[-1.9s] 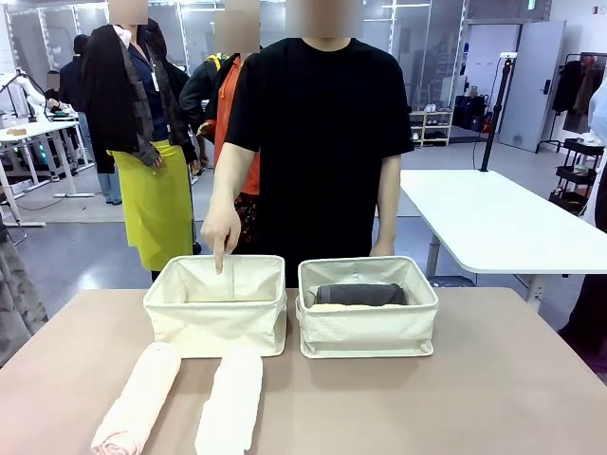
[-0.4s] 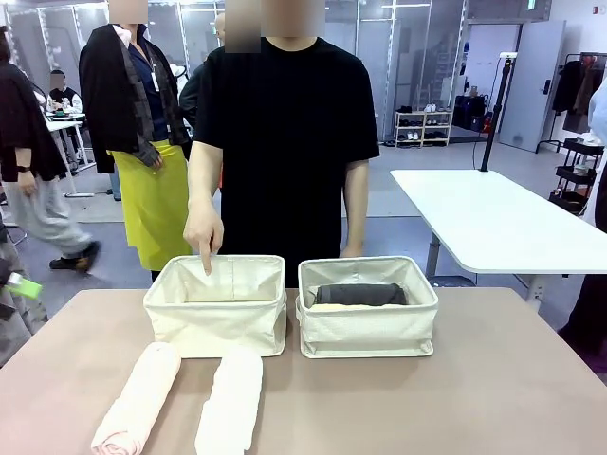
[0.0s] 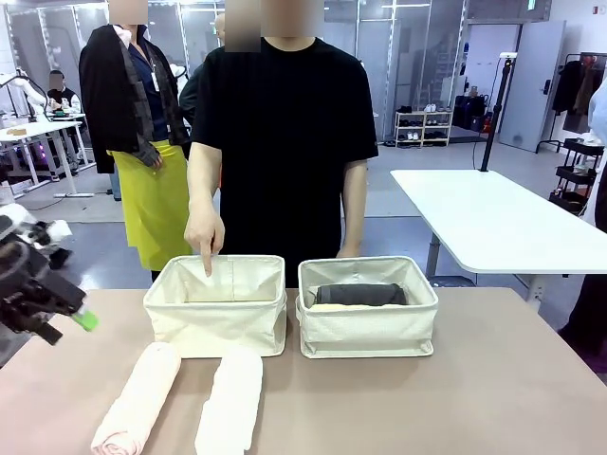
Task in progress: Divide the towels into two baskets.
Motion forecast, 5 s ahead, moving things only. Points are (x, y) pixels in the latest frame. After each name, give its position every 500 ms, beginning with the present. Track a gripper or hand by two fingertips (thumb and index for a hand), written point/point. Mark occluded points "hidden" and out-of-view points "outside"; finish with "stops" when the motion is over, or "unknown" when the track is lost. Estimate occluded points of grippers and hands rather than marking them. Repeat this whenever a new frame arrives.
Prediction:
rolled pink towel: (138, 400) (138, 400) (138, 400) (138, 401) (139, 401) (139, 394) (135, 378) (131, 361) (141, 308) (170, 277) (190, 274)
robot's left gripper: (90, 325)/(58, 337) (130, 360)/(91, 364) (149, 383)/(108, 382) (162, 393)/(123, 395) (161, 396)/(135, 398) (161, 395)/(136, 397) (161, 393)/(136, 394) (144, 377)/(122, 372) (154, 317)/(146, 301) (188, 281)/(188, 262) (188, 287)/(195, 266)

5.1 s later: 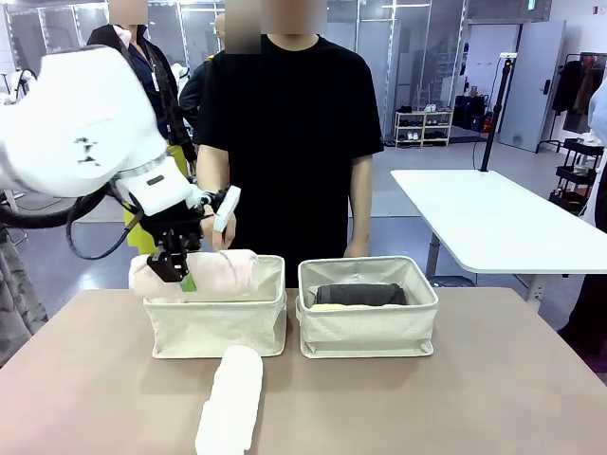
rolled pink towel: (193, 274) (212, 269) (217, 273) (224, 285) (225, 300) stops
human hand on the left: (227, 247)/(219, 267) (228, 245)/(221, 264) (239, 244)/(232, 259) (250, 250)/(243, 261) outside outside outside (218, 263)/(209, 272) (216, 264)/(208, 274) (214, 264)/(206, 275) (219, 264)/(211, 274)
human hand on the right: (344, 261)/(352, 272) (344, 261)/(351, 272) (342, 262)/(350, 273) (341, 262)/(348, 273) (338, 262)/(346, 273) (333, 262)/(341, 273) (328, 262)/(337, 273) (323, 262)/(331, 273) (319, 262)/(328, 273) (318, 262)/(326, 273) (323, 262)/(332, 273)
robot's left gripper: (192, 286)/(202, 265) (208, 275)/(221, 258) (214, 284)/(221, 268) (222, 284)/(231, 260) (221, 283)/(231, 254) (223, 283)/(233, 254) (223, 283)/(232, 254) (223, 261)/(227, 234) (186, 229)/(186, 217) (89, 246)/(97, 249) outside

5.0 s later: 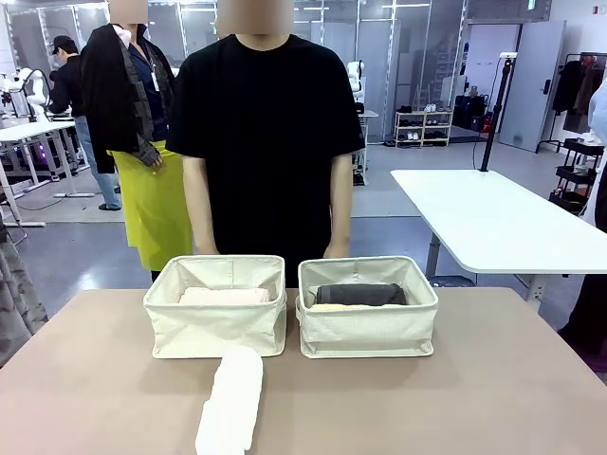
human hand on the left: (219, 264)/(211, 274) (235, 263)/(227, 273) (251, 263)/(242, 273) (251, 261)/(242, 272) (250, 260)/(241, 271) (242, 258)/(232, 270) (227, 257)/(217, 270) stops
human hand on the right: (323, 262)/(332, 273) (340, 247)/(342, 256) (356, 232)/(353, 240) (357, 234)/(362, 250) (358, 236)/(370, 259) (355, 237)/(367, 259) (349, 235)/(364, 257) stops
robot's left gripper: outside outside outside outside outside outside (67, 306)/(45, 324) (149, 317)/(115, 332) (178, 330)/(141, 344) (189, 346)/(146, 359) (228, 375)/(180, 387)

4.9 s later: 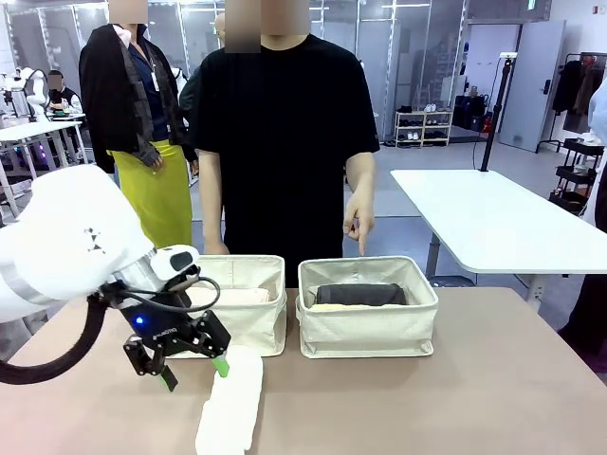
rolled white towel: (231, 403) (231, 403) (231, 403) (235, 403) (238, 393) (241, 384) (244, 372) (250, 352) (255, 331) (329, 252) (369, 258)
robot's left gripper: (224, 371)/(176, 384) (246, 381)/(198, 391) (253, 389)/(205, 394) (260, 397)/(213, 401) (262, 404)/(230, 407) (261, 401)/(239, 403) (265, 364)/(243, 364) (268, 348)/(247, 346) (273, 337)/(254, 329) (336, 261)/(330, 247) (370, 264)/(368, 250)

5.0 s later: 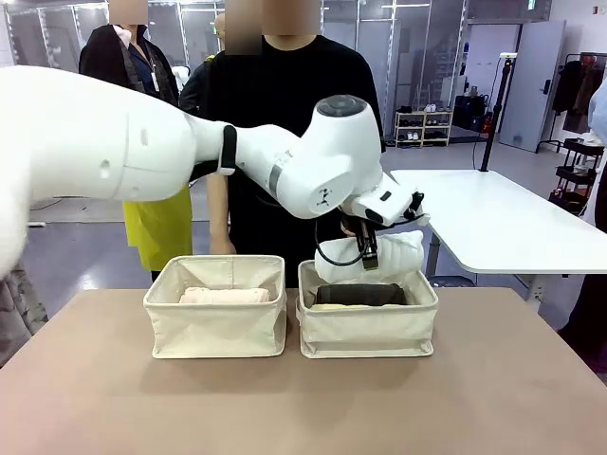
rolled white towel: (369, 258) (364, 268) (361, 288) stops
human hand on the right: outside outside (343, 260)/(351, 271) (331, 261)/(339, 272) stops
robot's left gripper: (370, 264)/(368, 250) (366, 276)/(361, 251) (366, 280)/(360, 248) (366, 281)/(360, 247) (366, 281)/(360, 247) (366, 281)/(360, 247) (370, 265)/(357, 234) (307, 261)/(284, 241) (173, 253)/(164, 248) (33, 239)/(21, 248) outside

